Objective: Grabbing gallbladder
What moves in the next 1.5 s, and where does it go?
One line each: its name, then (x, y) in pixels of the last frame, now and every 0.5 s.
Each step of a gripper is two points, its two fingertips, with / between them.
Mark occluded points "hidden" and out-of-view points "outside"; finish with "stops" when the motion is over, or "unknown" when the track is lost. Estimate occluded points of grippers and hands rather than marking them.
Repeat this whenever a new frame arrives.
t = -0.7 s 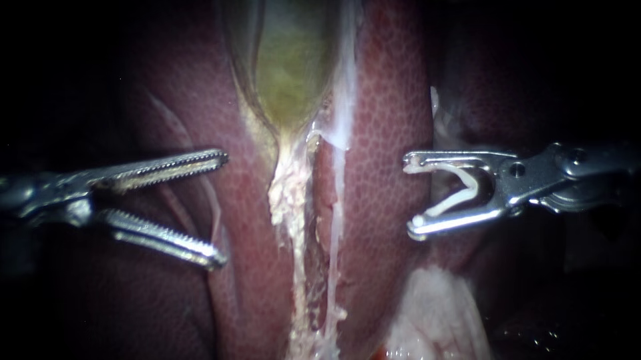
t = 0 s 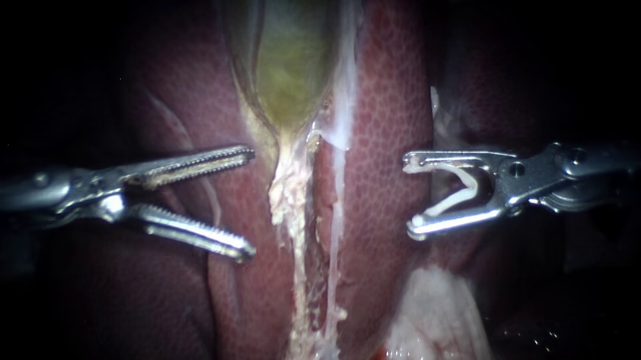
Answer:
left gripper: (251, 153)/(252, 254) (288, 164)/(294, 225) (287, 174)/(291, 202) (280, 181)/(281, 188)

